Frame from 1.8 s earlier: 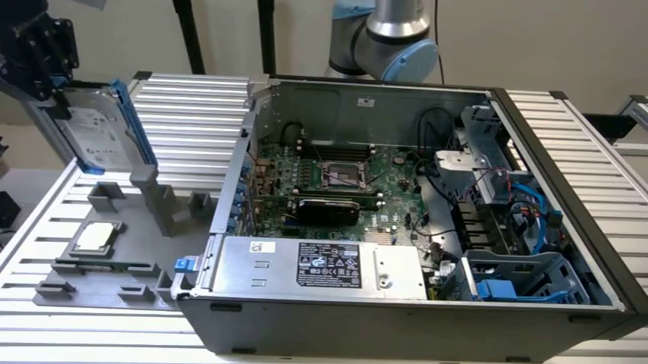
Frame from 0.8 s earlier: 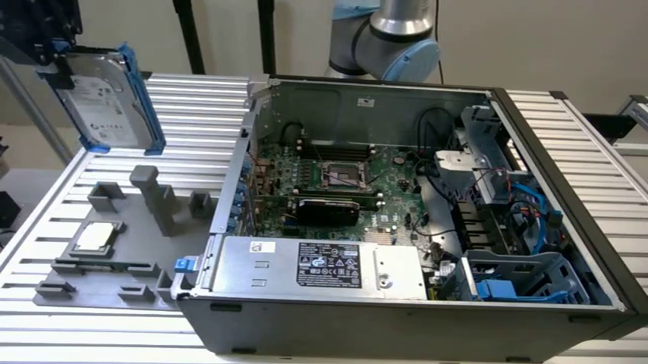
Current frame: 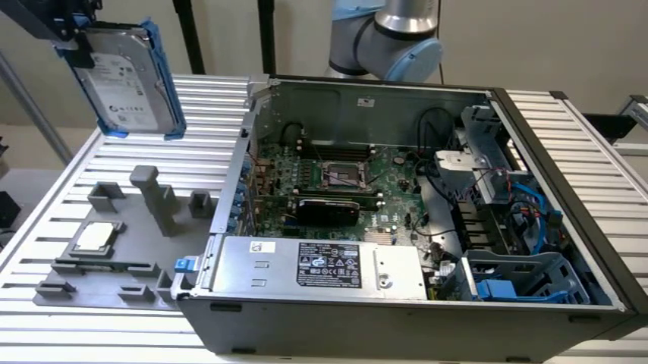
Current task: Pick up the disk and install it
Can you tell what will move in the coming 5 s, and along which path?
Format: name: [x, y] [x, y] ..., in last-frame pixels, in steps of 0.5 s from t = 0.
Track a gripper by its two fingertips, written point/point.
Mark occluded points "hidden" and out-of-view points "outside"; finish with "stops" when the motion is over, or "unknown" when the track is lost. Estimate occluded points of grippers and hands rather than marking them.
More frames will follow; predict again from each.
hard disk in blue caddy: [121, 80] [137, 70] [153, 65] [170, 64] [188, 65] [205, 67] [224, 70] [245, 73] [266, 76] [287, 79] [309, 83]
gripper: [97, 62]/[97, 62] [111, 50]/[111, 50] [126, 43]/[126, 43] [145, 43]/[145, 43] [164, 45]/[164, 45] [183, 47]/[183, 47] [203, 49]/[203, 49] [223, 52]/[223, 52] [244, 55]/[244, 55] [266, 58]/[266, 58] [287, 62]/[287, 62]

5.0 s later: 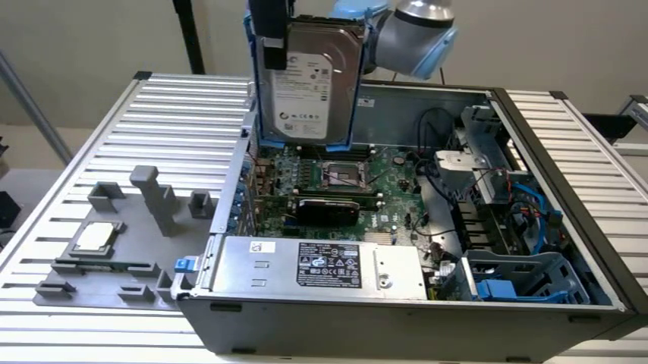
hard disk in blue caddy: [309, 83] [332, 88] [356, 92] [380, 97] [402, 105] [420, 114] [437, 123] [455, 133] [475, 145] [496, 156] [516, 168]
gripper: [287, 62]/[287, 62] [309, 66]/[309, 66] [332, 70]/[332, 70] [355, 76]/[355, 76] [375, 83]/[375, 83] [395, 91]/[395, 91] [411, 101]/[411, 101] [429, 111]/[429, 111] [447, 122]/[447, 122] [467, 134]/[467, 134] [491, 146]/[491, 146]

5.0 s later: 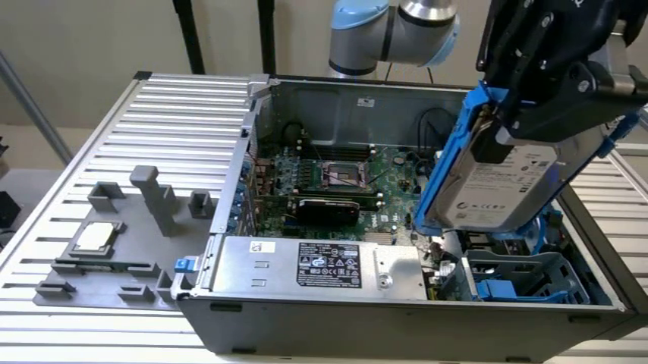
hard disk in blue caddy: [516, 168] [537, 178] [561, 185] [584, 191] [590, 192] [592, 192] [592, 192] [590, 195] [585, 200] [578, 206] [571, 212]
gripper: [491, 146]/[491, 146] [519, 156]/[519, 156] [548, 164]/[548, 164] [574, 169]/[574, 169] [583, 170]/[583, 170] [583, 170]/[583, 170] [583, 170]/[583, 170] [582, 171]/[582, 171] [576, 178]/[576, 178] [569, 186]/[569, 186] [563, 193]/[563, 193]

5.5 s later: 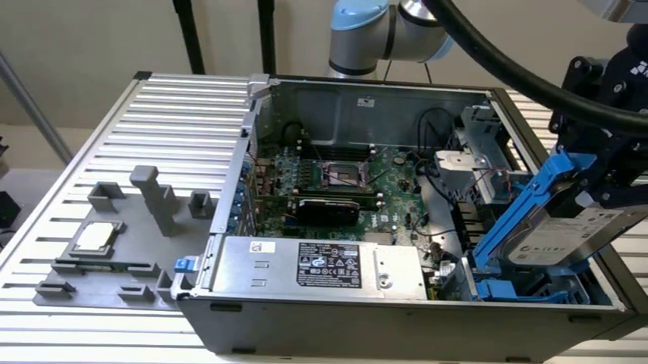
hard disk in blue caddy: [566, 216] [562, 220] [558, 223] [554, 227] [550, 230] [547, 233] [543, 236] [540, 238] [537, 240] [534, 244] [531, 247]
gripper: [559, 197]/[559, 197] [557, 200]/[557, 200] [554, 204]/[554, 204] [551, 207]/[551, 207] [545, 211]/[545, 211] [541, 214]/[541, 214] [536, 215]/[536, 215] [532, 216]/[532, 216] [529, 218]/[529, 218] [526, 221]/[526, 221] [521, 226]/[521, 226]

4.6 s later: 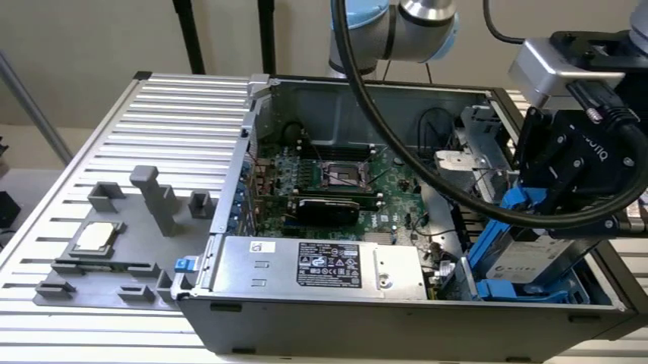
hard disk in blue caddy: [534, 245] [531, 248] [527, 251] [522, 256] [518, 261] [514, 266] [510, 272] [506, 277] [504, 279] stops
gripper: [525, 222]/[525, 222] [520, 227]/[520, 227] [516, 232]/[516, 232] [513, 236]/[513, 236] [510, 240]/[510, 240] [507, 244]/[507, 244] [504, 247]/[504, 247] [494, 208]/[527, 278] stops

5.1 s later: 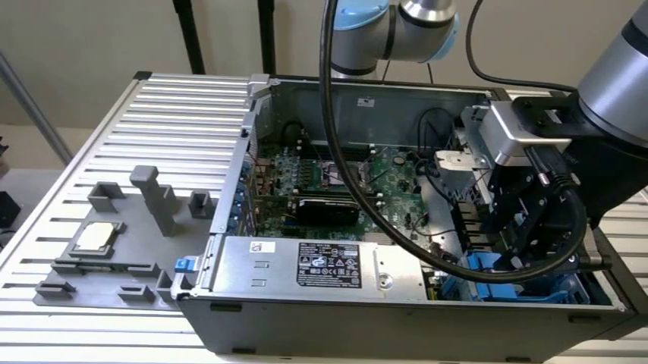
gripper: [495, 208]/[527, 278] [499, 224]/[518, 265] [513, 238]/[513, 238] [529, 227]/[529, 227] [551, 220]/[551, 220] [574, 217]/[574, 217] [595, 217]/[595, 217] [596, 222]/[596, 222] [590, 226]/[590, 226] [581, 230]/[581, 230] [569, 232]/[569, 232]

